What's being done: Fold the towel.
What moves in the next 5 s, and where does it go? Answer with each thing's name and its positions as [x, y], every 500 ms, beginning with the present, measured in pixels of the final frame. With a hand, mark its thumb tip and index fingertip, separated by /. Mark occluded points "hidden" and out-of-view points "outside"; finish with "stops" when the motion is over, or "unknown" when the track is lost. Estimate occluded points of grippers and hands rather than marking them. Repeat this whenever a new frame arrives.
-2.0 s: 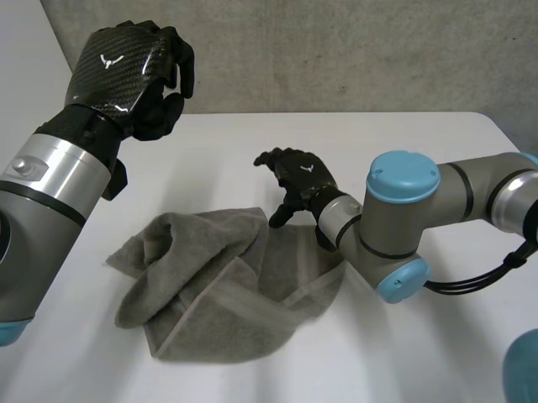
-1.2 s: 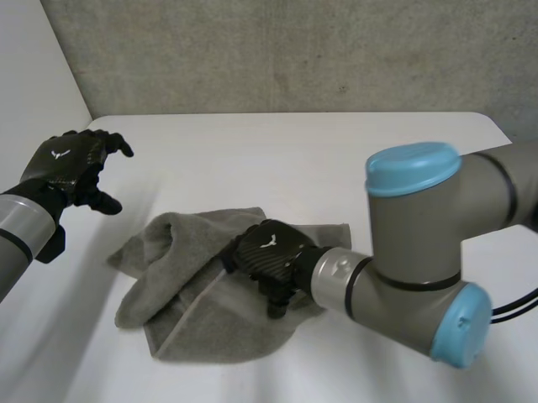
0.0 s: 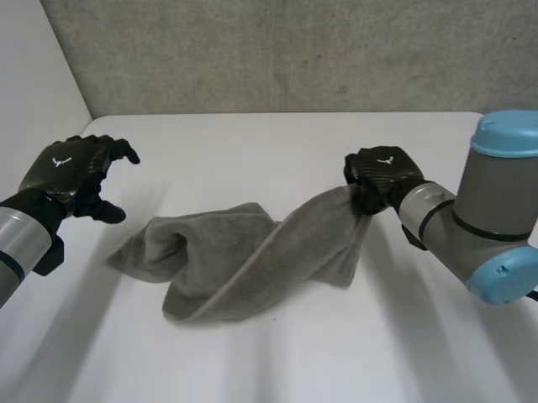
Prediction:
gray towel: [247, 251] [265, 243] [265, 243] [265, 242] [270, 208] [278, 113] [265, 205] [262, 218] stops
left robot hand: [124, 217]/[137, 161] [183, 290]/[202, 257] [205, 334]/[231, 290] [210, 304]/[225, 284] [192, 222]/[205, 205] [139, 56]/[153, 44] [174, 245]/[193, 223] [158, 273]/[184, 236] [120, 284]/[146, 238] [122, 284]/[142, 246] [128, 274]/[143, 248]
right robot hand: [360, 207]/[350, 183] [407, 196]/[398, 174] [403, 206]/[392, 183] [403, 208]/[391, 184] [414, 166]/[399, 144] [427, 50]/[412, 36] [402, 213]/[384, 185] [426, 233]/[411, 208] [433, 237]/[418, 211] [431, 240]/[416, 214] [430, 241]/[416, 214]

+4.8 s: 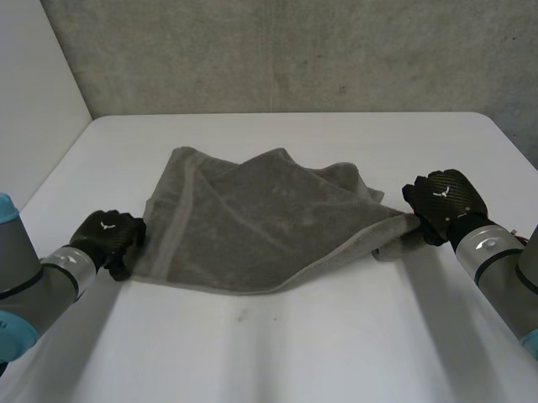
gray towel: [262, 220] [266, 219] [265, 219] [265, 218] [268, 215] [281, 228] [295, 211] [292, 168] [280, 156] [282, 206] [280, 205]
left robot hand: [124, 277]/[140, 246] [134, 269]/[148, 252] [136, 276]/[155, 249] [138, 271]/[155, 244] [141, 258]/[153, 241] [113, 259]/[127, 245] [128, 204]/[141, 189] [132, 156]/[143, 140] [121, 167]/[133, 151] [122, 220]/[134, 202] [97, 227]/[111, 208]
right robot hand: [430, 241]/[415, 215] [431, 240]/[417, 214] [432, 241]/[418, 214] [430, 242]/[416, 215] [430, 242]/[416, 215] [464, 260]/[437, 231] [453, 197]/[433, 172] [430, 156]/[415, 130] [417, 194]/[398, 157] [422, 263]/[399, 214] [454, 247]/[434, 211]

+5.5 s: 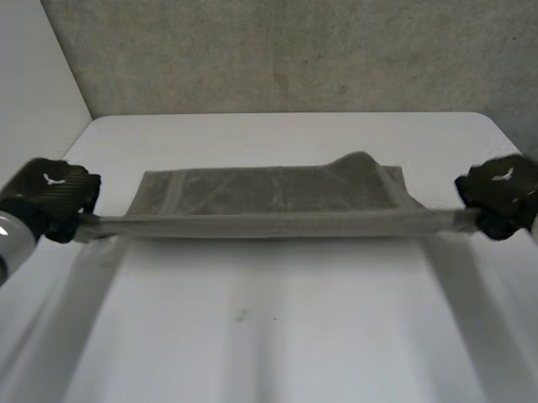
gray towel: [278, 204] [290, 242] [289, 229] [286, 229] [296, 231] [310, 232] [313, 235] [309, 238] [286, 242] stops
left robot hand: [72, 234]/[87, 215] [95, 244]/[112, 225] [131, 210]/[143, 192] [140, 200]/[163, 155] [135, 218]/[162, 162] [129, 240]/[158, 179] [124, 248]/[153, 184] [120, 247]/[148, 181] [120, 249]/[149, 183] [198, 238]/[227, 162] [221, 269]/[242, 206]
right robot hand: [487, 232]/[469, 207] [482, 228]/[463, 201] [430, 196]/[417, 173] [421, 190]/[404, 145] [449, 209]/[433, 169] [483, 232]/[470, 205] [411, 230]/[396, 206] [268, 211]/[249, 183] [220, 298]/[181, 255] [370, 278]/[345, 212] [382, 256]/[367, 225]

